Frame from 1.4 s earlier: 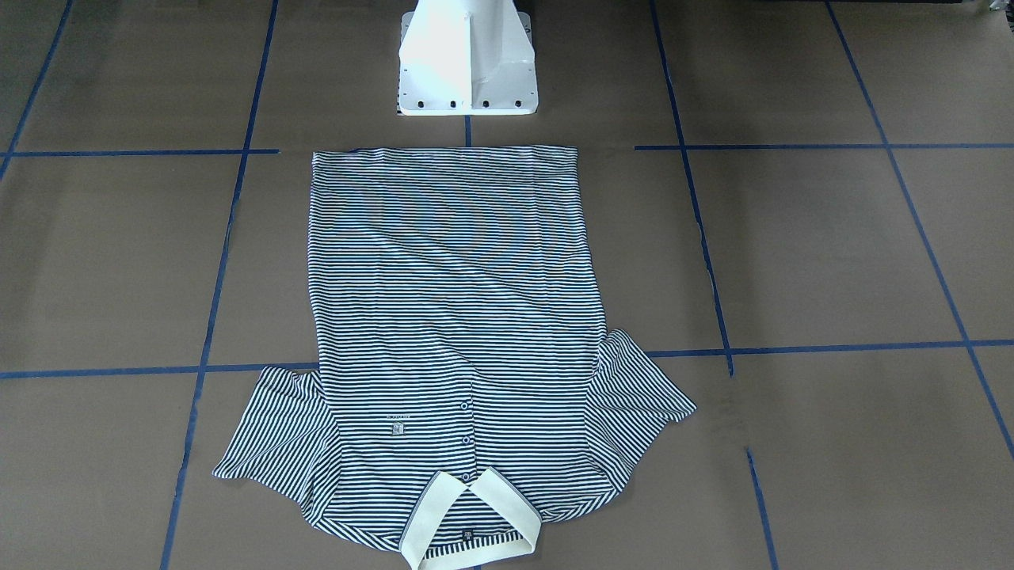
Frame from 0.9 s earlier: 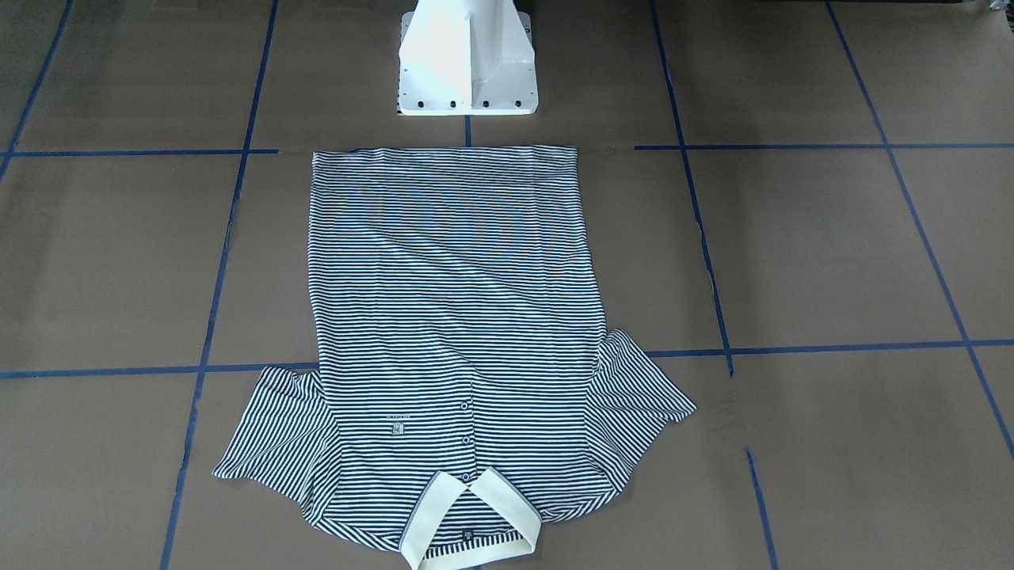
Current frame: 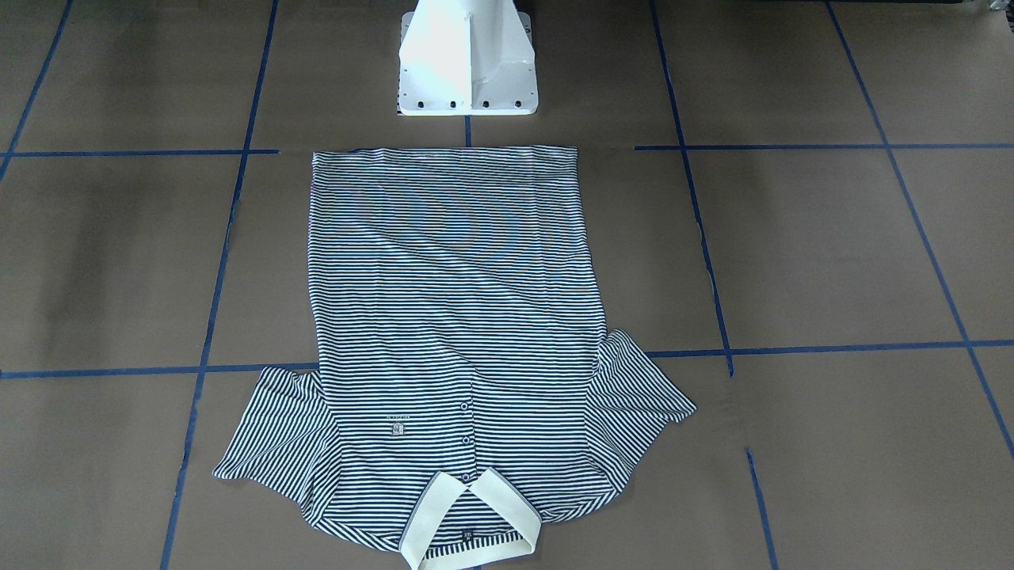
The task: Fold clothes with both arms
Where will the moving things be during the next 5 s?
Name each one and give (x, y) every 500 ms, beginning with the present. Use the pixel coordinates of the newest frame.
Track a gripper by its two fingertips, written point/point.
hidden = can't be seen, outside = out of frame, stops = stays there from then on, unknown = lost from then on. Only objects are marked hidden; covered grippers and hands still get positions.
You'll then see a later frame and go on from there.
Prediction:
robot's left gripper: outside outside outside/(979, 322) stops
robot's right gripper: outside (187, 455)/(116, 467) (260, 481)/(194, 493) (264, 477)/(200, 491) (263, 469)/(199, 482) (250, 472)/(219, 479) (243, 474)/(228, 477) (259, 468)/(256, 468) (365, 418)/(363, 418) (407, 443)/(405, 443) (398, 458)/(396, 458)

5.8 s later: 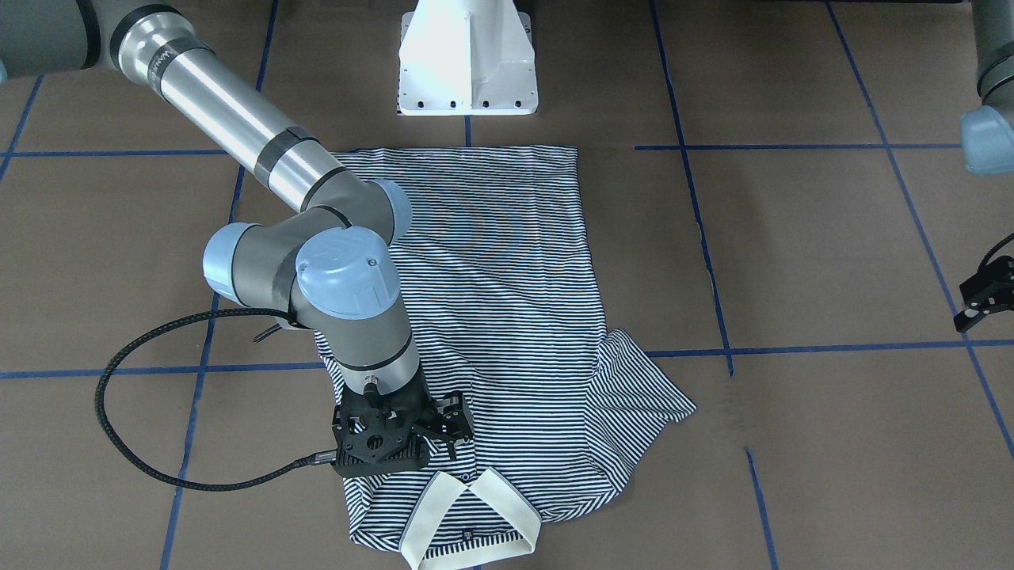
robot's left gripper: outside/(960, 328) (870, 364)/(806, 359) (743, 379)/(686, 386) (720, 399)/(666, 406) (706, 406)/(654, 415) (700, 409)/(656, 416) (675, 415)/(672, 416) (667, 407)/(666, 407) (614, 395)/(613, 395) (542, 435)/(542, 435) (532, 436)/(517, 439)
robot's right gripper: (449, 452)/(382, 461) (362, 410)/(289, 416) (229, 348)/(149, 367) (203, 332)/(126, 354) (200, 331)/(123, 352) (200, 331)/(123, 352) (200, 331)/(122, 352) (199, 332)/(122, 353) (194, 334)/(117, 354) stops

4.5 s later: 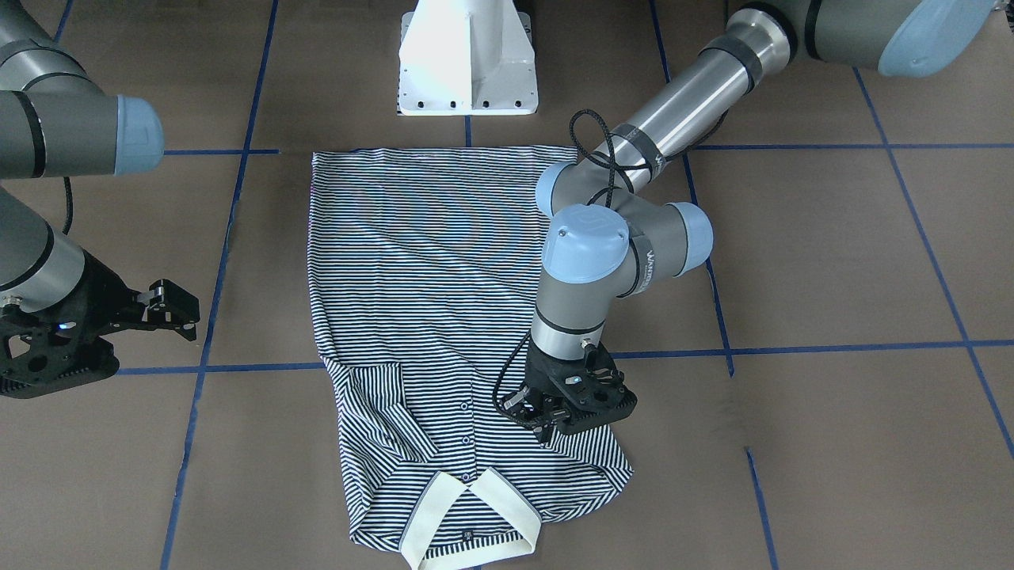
robot's left gripper: (541, 437)/(540, 437) (532, 436)/(514, 439) (555, 398)/(496, 405) (611, 316)/(549, 316) (639, 259)/(576, 252) stops
robot's right gripper: (192, 333)/(116, 353) (190, 333)/(114, 353) (194, 317)/(121, 333) (261, 269)/(201, 277) (325, 199)/(274, 203) (349, 171)/(300, 170) (349, 160)/(301, 157) (342, 158)/(304, 155) (344, 157)/(306, 154) (342, 160)/(304, 157) (338, 165)/(301, 162)

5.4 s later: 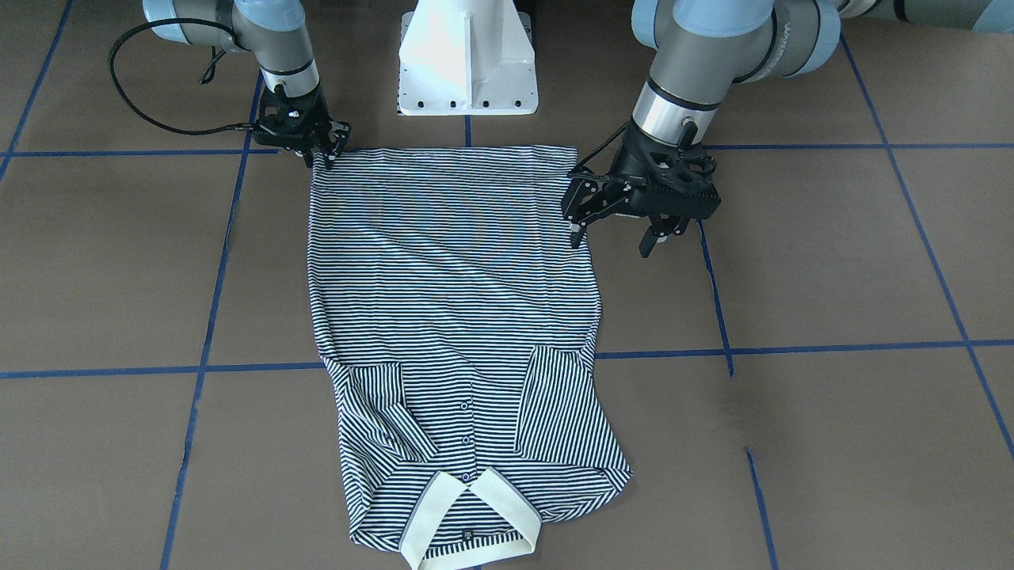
striped polo shirt: (461, 350) (461, 350) (461, 350) (461, 350) (461, 350) (461, 350) (461, 350) (461, 350) (461, 350) (462, 338) (465, 315)
robot's left gripper: (639, 254)/(576, 245) (639, 255)/(575, 246) (629, 224)/(573, 223) (601, 172)/(557, 183) (592, 151)/(552, 166) (590, 146)/(551, 162) (590, 148)/(552, 163) (587, 150)/(555, 163) (575, 155)/(561, 160) (565, 154)/(564, 154) (568, 131)/(567, 131)
robot's right gripper: (331, 167)/(311, 165) (323, 165)/(322, 165) (325, 165)/(323, 165) (331, 162)/(330, 162) (339, 161)/(338, 161) (340, 161)/(339, 161) (340, 160)/(339, 160) (339, 160)/(338, 160) (337, 161)/(336, 161) (335, 161)/(334, 161) (339, 145)/(338, 145)

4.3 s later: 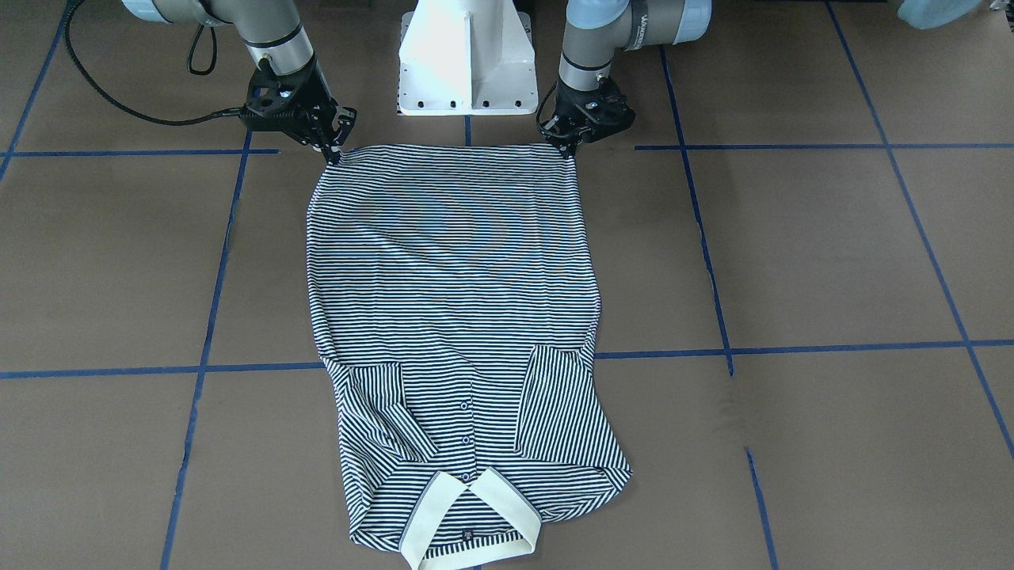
striped polo shirt: (461, 350) (464, 326) (466, 303) (469, 292) (471, 297) (474, 306) (479, 336) (481, 347) stops
robot's left gripper: (570, 154)/(562, 158) (566, 147)/(564, 147) (572, 109)/(570, 109) (582, 61)/(580, 62) (587, 77)/(585, 77) (625, 161)/(623, 161) (640, 250)/(639, 251) (660, 343)/(658, 343) (664, 380)/(662, 381) (655, 385)/(653, 385) (651, 384)/(646, 386)
robot's right gripper: (336, 161)/(334, 161) (336, 158)/(335, 158) (339, 123)/(338, 123) (319, 67)/(317, 67) (328, 112)/(326, 112) (307, 241)/(305, 241) (314, 339)/(312, 340) (329, 414)/(327, 414) (325, 437)/(324, 438) (331, 440)/(329, 440) (336, 438)/(329, 439)

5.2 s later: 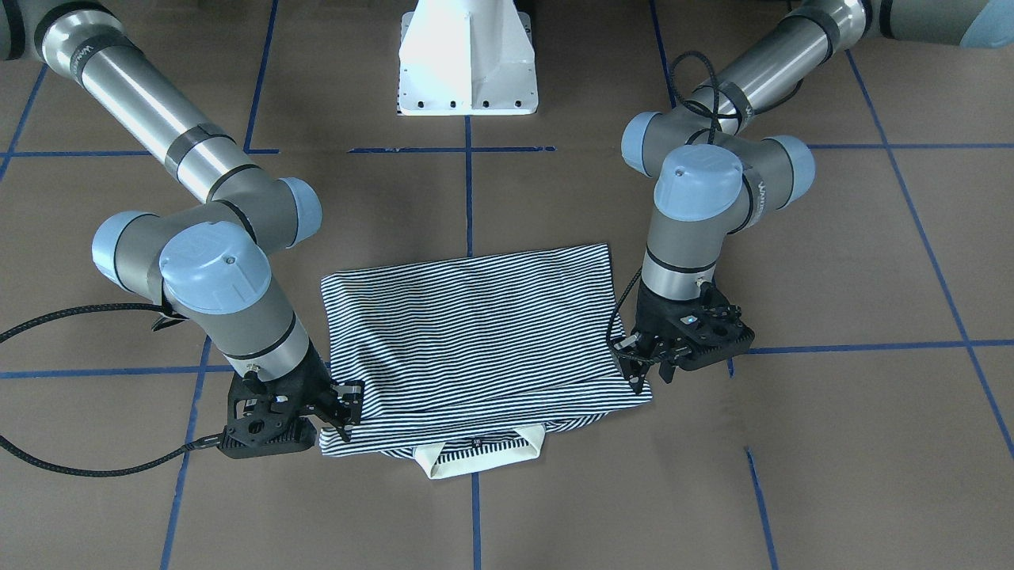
striped polo shirt: (479, 355) (479, 355) (479, 355) (479, 355) (479, 355) (470, 346) (458, 333) (446, 321) (426, 294) (401, 257) (377, 223)
robot's left gripper: (660, 381)/(638, 389) (676, 368)/(621, 386) (670, 341)/(613, 356) (672, 335)/(616, 351) (674, 334)/(618, 350) (677, 333)/(621, 350) (676, 333)/(621, 350) (674, 332)/(618, 348) (665, 327)/(610, 343) (643, 312)/(591, 327) (586, 245)/(536, 258)
robot's right gripper: (344, 436)/(319, 439) (361, 404)/(299, 412) (373, 317)/(318, 323) (370, 291)/(318, 294) (365, 287)/(314, 290) (362, 284)/(322, 286) (346, 282)/(344, 282) (335, 254)/(333, 255) (307, 169)/(305, 170) (302, 117)/(289, 118) (317, 127)/(275, 135)

